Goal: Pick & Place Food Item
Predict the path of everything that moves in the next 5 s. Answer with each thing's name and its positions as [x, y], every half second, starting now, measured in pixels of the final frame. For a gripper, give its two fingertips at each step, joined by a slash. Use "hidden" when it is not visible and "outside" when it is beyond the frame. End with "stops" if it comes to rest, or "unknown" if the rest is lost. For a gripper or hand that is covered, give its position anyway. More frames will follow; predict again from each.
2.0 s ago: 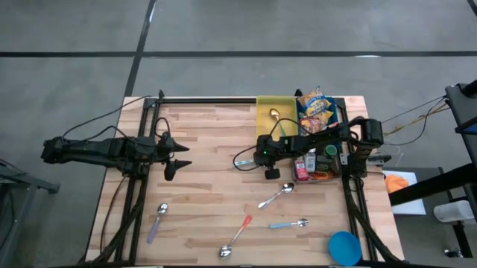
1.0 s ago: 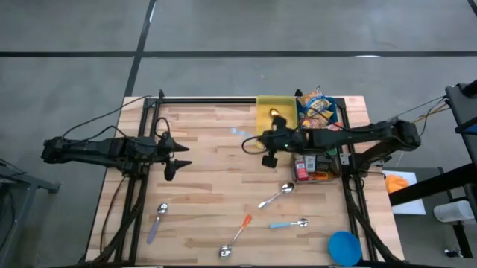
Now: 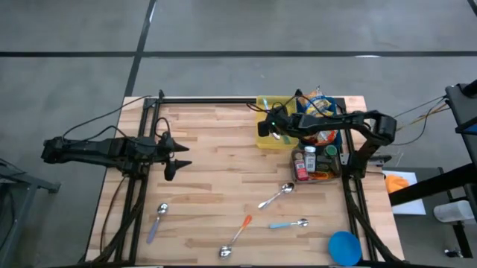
robot's right gripper: [270, 124]/[270, 124] [269, 128]/[270, 128] [268, 129]/[270, 129] [267, 129]/[272, 128] [260, 127]/[265, 125] [259, 155]/[261, 149] [272, 180]/[271, 174] [278, 189]/[277, 183] [276, 198]/[274, 192] [278, 198]/[276, 193] [282, 194]/[280, 189]

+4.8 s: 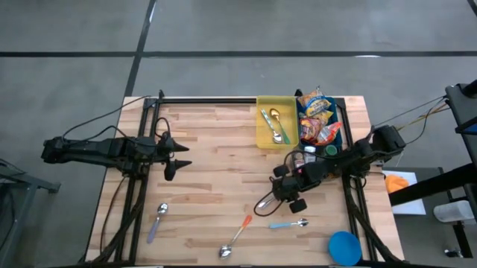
all-silver spoon: [277, 195] [277, 195] [277, 195] [277, 195] [275, 194] [273, 193] [269, 182] [264, 164] [268, 138] [277, 121] [276, 121]
robot's right gripper: [281, 197]/[279, 191] [282, 194]/[280, 189] [280, 195]/[278, 190] [282, 198]/[280, 193] [280, 195]/[280, 195] [278, 195]/[277, 194] [271, 194]/[271, 193] [263, 179]/[263, 178] [268, 143]/[269, 143] [278, 119]/[278, 118] [276, 125]/[276, 125]

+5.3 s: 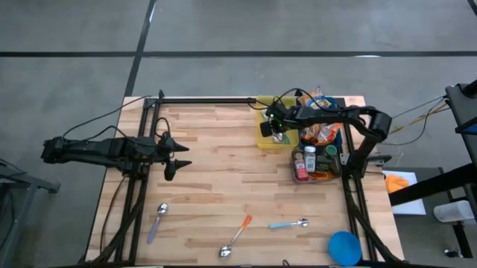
robot's right gripper: [273, 126]/[274, 126] [271, 126]/[276, 125] [267, 126]/[272, 124] [261, 142]/[263, 136] [276, 182]/[276, 175] [288, 212]/[289, 206] [294, 228]/[295, 221] stops

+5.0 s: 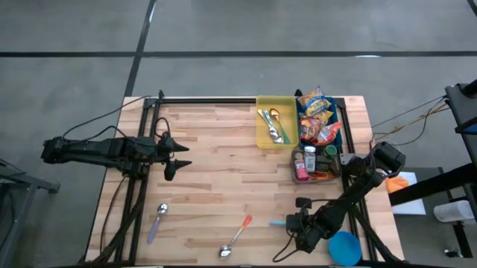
spoon with light blue handle: [289, 223] [289, 223] [288, 215] [286, 185] [284, 149] [283, 127] [279, 123] [277, 125] stops
robot's right gripper: [293, 224]/[293, 224] [292, 225]/[292, 224] [291, 220]/[291, 219] [282, 195]/[282, 195] [279, 151]/[279, 151] [279, 129]/[280, 129] [277, 127]/[277, 127] [276, 130]/[276, 130] [275, 130]/[277, 130] [274, 130]/[279, 129] [270, 127]/[274, 125]

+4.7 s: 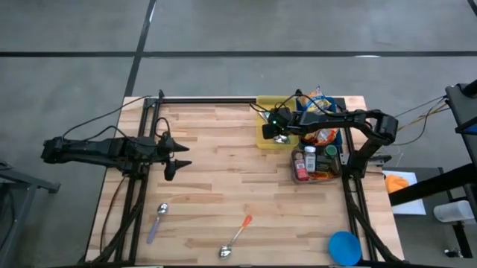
robot's right gripper: [273, 129]/[279, 128] [260, 132]/[264, 128] [250, 165]/[250, 159] [247, 194]/[243, 188] [242, 214]/[238, 209] [239, 231]/[235, 226] [239, 240]/[235, 234] [239, 241]/[235, 235] [238, 237]/[236, 235] stops

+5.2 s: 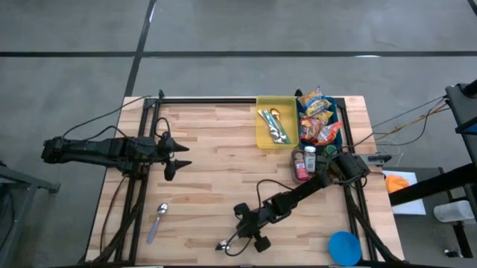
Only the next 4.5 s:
spoon with orange handle: [236, 234] [236, 234] [235, 228] [237, 205] [253, 172] [267, 142] [277, 124] [279, 122] [280, 125] [282, 128]
robot's right gripper: [239, 238]/[238, 238] [237, 238]/[237, 238] [234, 233]/[234, 232] [236, 206]/[236, 205] [253, 172]/[253, 171] [265, 142]/[265, 142] [278, 123]/[278, 123] [277, 120]/[277, 120] [278, 123]/[278, 123] [279, 129]/[280, 129]

